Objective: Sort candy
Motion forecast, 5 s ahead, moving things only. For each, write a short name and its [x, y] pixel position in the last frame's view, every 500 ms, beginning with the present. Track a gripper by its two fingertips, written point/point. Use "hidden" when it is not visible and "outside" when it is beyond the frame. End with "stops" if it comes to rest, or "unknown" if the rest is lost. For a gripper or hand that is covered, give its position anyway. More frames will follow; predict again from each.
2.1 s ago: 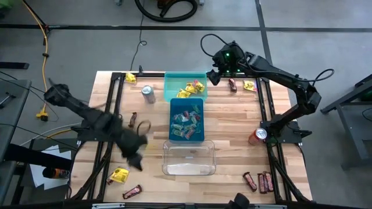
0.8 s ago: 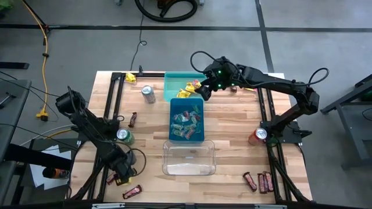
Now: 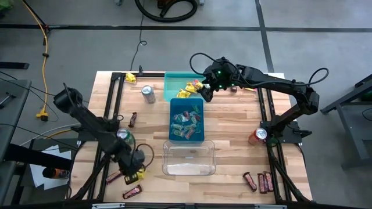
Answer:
yellow candy packet: [134, 176] hidden hidden hidden hidden hidden [180, 81] [181, 77] [182, 77] [181, 80] [179, 82]
robot's left gripper: [131, 174]/[131, 174] [159, 137]/[159, 137] [148, 153]/[148, 155] [145, 156]/[146, 166] [143, 159]/[144, 168] [159, 147]/[159, 147] [176, 88]/[177, 88] [181, 75]/[182, 76] [180, 75]/[185, 79] [179, 78]/[183, 85] [173, 56]/[178, 63]
robot's right gripper: [197, 91]/[202, 83] [201, 87]/[206, 79] [205, 87]/[210, 79] [205, 88]/[210, 80] [206, 86]/[212, 79] [207, 87]/[211, 78] [206, 85]/[210, 75] [209, 75]/[216, 68] [214, 71]/[221, 65] [216, 76]/[223, 68] [231, 131]/[235, 125]

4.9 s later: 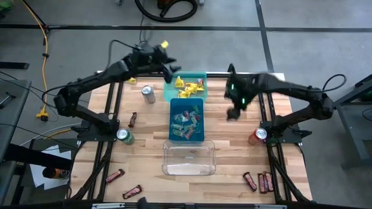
brown and pink candy bar: [250, 182] [250, 182] [250, 182] [249, 181] hidden [202, 153] [199, 153] [196, 152] stops
robot's left gripper: [177, 62]/[181, 68] [168, 49]/[173, 55] [167, 51]/[173, 57] [167, 51]/[173, 57] [168, 50]/[173, 55] [174, 59]/[176, 65] [179, 66]/[180, 73] [187, 89]/[189, 97] [183, 93]/[183, 102] [167, 120]/[162, 128] [145, 158]/[146, 166]
robot's right gripper: [227, 119]/[231, 114] [234, 152]/[240, 146] [245, 181]/[254, 176] [244, 183]/[253, 178] [237, 155]/[238, 154] [205, 138]/[205, 137] [203, 152]/[204, 147] [211, 154]/[209, 144] [213, 121]/[217, 111] [212, 114]/[218, 106] [212, 118]/[218, 111]

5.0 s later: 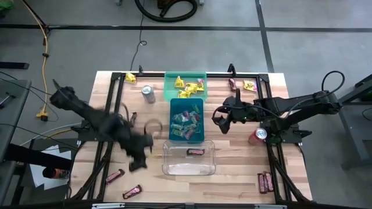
brown and pink candy bar: [132, 192] hidden hidden hidden hidden hidden [188, 164] stops
robot's left gripper: [145, 158]/[146, 166] [141, 191]/[142, 201] [134, 186]/[137, 195] [144, 184]/[144, 185] [182, 145]/[182, 147] [190, 150]/[191, 157] [167, 126]/[171, 134] [135, 111]/[141, 115] [132, 114]/[139, 116] [132, 116]/[137, 118] [142, 117]/[144, 119]

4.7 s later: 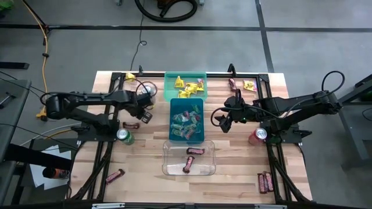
brown and pink candy bar: [131, 125] [131, 125] [131, 125] [131, 126] hidden hidden hidden [179, 165] stops
robot's left gripper: [139, 114]/[141, 115] [139, 117]/[142, 123] [133, 120]/[135, 129] [134, 125]/[135, 129] [168, 119]/[168, 120] [181, 165]/[181, 169] [178, 140]/[179, 150] [159, 114]/[161, 121] [159, 102]/[162, 107] [156, 91]/[160, 95] [156, 93]/[159, 98]
robot's right gripper: [215, 117]/[221, 110] [215, 117]/[221, 110] [215, 117]/[221, 110] [215, 117]/[221, 110] [215, 116]/[221, 109] [215, 116]/[221, 109] [215, 118]/[221, 111] [219, 98]/[228, 97] [230, 87]/[239, 87] [229, 91]/[237, 90] [232, 89]/[232, 89]

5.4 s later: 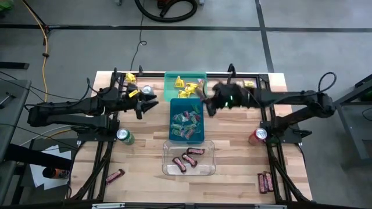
brown and pink candy bar: [201, 95] [191, 147] [194, 156] [195, 157] [197, 160] stops
brown and pink candy bar: [262, 183] [262, 183] [262, 183] [262, 183] [262, 183] [262, 183] [262, 183] [262, 184] [248, 174] [219, 157] [206, 156]
robot's left gripper: [157, 96]/[158, 102] [157, 98]/[159, 103] [161, 96]/[162, 99] [169, 101]/[170, 104] [167, 97]/[169, 100] [167, 107]/[169, 113] stops
robot's right gripper: [204, 101]/[204, 100] [194, 151]/[194, 150] [198, 159]/[198, 158] [198, 157]/[197, 151] [203, 145]/[202, 134] [231, 170]/[233, 161] [261, 179]/[270, 174] [260, 175]/[264, 173] [254, 173]/[254, 172] [211, 151]/[211, 151] [201, 156]/[201, 156]

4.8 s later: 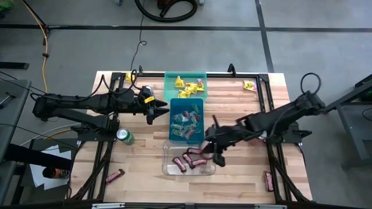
brown and pink candy bar: [206, 154] [206, 159] [206, 163] stops
brown and pink candy bar: [115, 176] [115, 176] [115, 176] [115, 176] [115, 176] hidden hidden hidden hidden [134, 169] [164, 148]
robot's left gripper: [167, 104]/[169, 110] [168, 106]/[170, 112] [170, 105]/[170, 111] [161, 138]/[160, 146] [130, 165]/[130, 174] [117, 167]/[118, 176] [116, 168]/[118, 176] [115, 170]/[118, 178] [117, 171]/[119, 176] [135, 171]/[135, 171] [170, 142]/[170, 142]
robot's right gripper: [204, 152]/[204, 152] [201, 158]/[201, 153] [204, 138]/[205, 129] [208, 127]/[210, 118] [208, 122]/[210, 114] [208, 122]/[211, 114] [208, 122]/[211, 114] [208, 122]/[211, 113] [208, 121]/[211, 112] [214, 125]/[215, 116] [218, 121]/[221, 113]

